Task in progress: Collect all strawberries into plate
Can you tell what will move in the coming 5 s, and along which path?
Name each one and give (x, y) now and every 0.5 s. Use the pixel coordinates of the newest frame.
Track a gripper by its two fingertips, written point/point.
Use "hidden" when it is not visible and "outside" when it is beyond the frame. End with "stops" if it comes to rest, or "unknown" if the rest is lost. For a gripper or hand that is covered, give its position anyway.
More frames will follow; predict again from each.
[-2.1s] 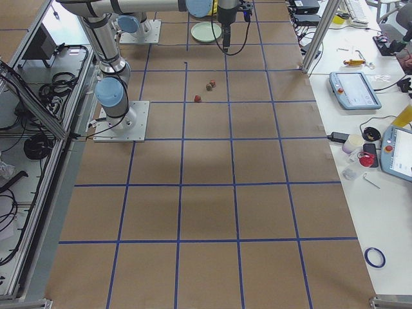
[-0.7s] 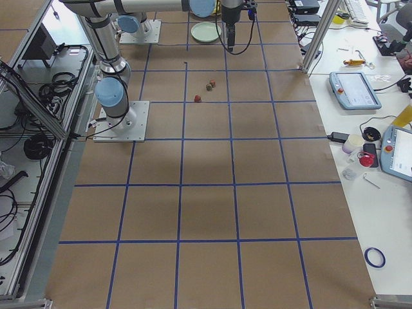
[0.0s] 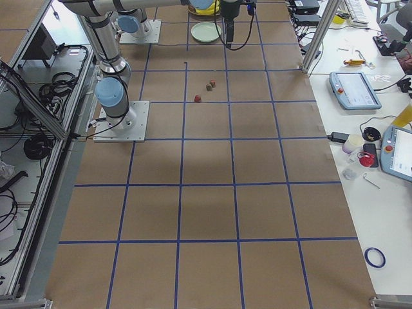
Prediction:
red strawberry: (198, 98) (198, 98) (198, 98) (198, 98) (198, 98) (198, 98) (198, 98) (201, 92) (208, 76) (213, 64) (211, 64)
robot's right gripper: (228, 35)/(229, 47) (228, 40)/(229, 52) (220, 59)/(221, 71) (211, 75)/(211, 86) (201, 86)/(203, 97) (196, 92)/(199, 103) (196, 95)/(198, 102) (204, 93)/(204, 97) (217, 72)/(217, 76) (213, 61)/(212, 65) (211, 60)/(211, 66)

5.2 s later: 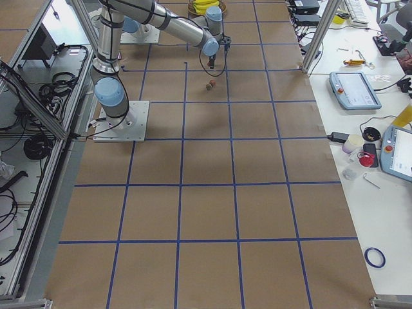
red strawberry: (212, 83) (212, 83) (212, 83) (212, 83) (213, 83) (215, 81) (219, 72) (218, 52) (216, 54) (213, 57) hidden
robot's right gripper: (213, 59)/(212, 68) (218, 70)/(217, 81) (215, 77)/(216, 87) (208, 76)/(212, 87) (210, 78)/(214, 87) (211, 81)/(213, 85) (221, 71)/(221, 75) (220, 50)/(219, 54) (215, 52)/(214, 56) (213, 47)/(211, 58) (218, 62)/(216, 73)

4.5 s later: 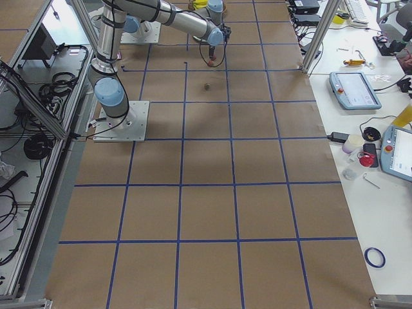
dark greenish strawberry: (207, 87) (207, 87) (207, 87) (207, 87) (206, 75) (204, 64) (203, 52) stops
robot's right gripper: (213, 47)/(211, 58) (218, 63)/(216, 73) (210, 77)/(209, 89) (207, 83)/(206, 91) (217, 76)/(217, 80) (216, 54)/(215, 59) (203, 50)/(202, 54) (203, 49)/(201, 56) (214, 51)/(212, 62) (227, 50)/(225, 62) (227, 48)/(231, 59)

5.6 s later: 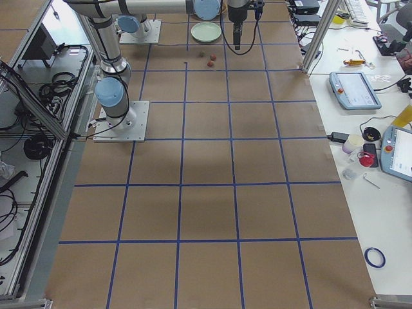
dark greenish strawberry: (202, 54) (202, 54) (202, 54) (202, 54) (202, 54) (202, 54) (203, 52) (204, 44) (206, 37) stops
robot's left gripper: outside outside outside (218, 4)/(218, 12) (209, 33)/(208, 42) (204, 45)/(203, 54) (203, 51)/(202, 58) (204, 51)/(203, 55) (208, 36)/(207, 40) (206, 30)/(205, 36) (209, 30)/(209, 40)
robot's right gripper: (239, 35)/(238, 49) (230, 36)/(236, 49) stops

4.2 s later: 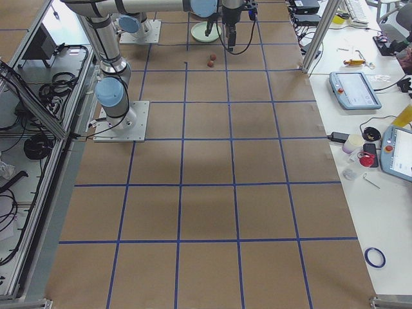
red strawberry: (213, 57) (213, 57) (213, 57) (213, 57) (212, 48) (211, 39) (210, 33) hidden hidden hidden hidden
robot's left gripper: (207, 32)/(206, 35) (207, 28)/(205, 37) (212, 38)/(214, 47) (215, 50)/(217, 59) (212, 55)/(213, 58) (211, 40)/(211, 44) (208, 31)/(208, 35) (208, 29)/(208, 38) (213, 45)/(214, 54) (213, 56)/(214, 65) (214, 61)/(214, 64)

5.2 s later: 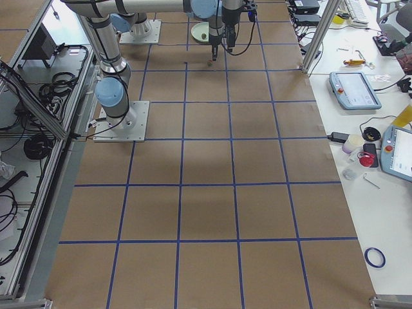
red strawberry: (209, 63) (209, 63) (209, 63) (209, 63) (209, 63) (210, 63) (211, 53) (211, 42) (211, 39) (210, 37) (209, 35)
robot's left gripper: (214, 58)/(214, 60) (213, 40)/(213, 40) (212, 39)/(212, 39) (214, 50)/(215, 56) (210, 56)/(210, 65) (208, 62)/(209, 66) (211, 54)/(211, 58) (208, 34)/(208, 38) (206, 26)/(205, 31) (214, 13)/(213, 22) outside

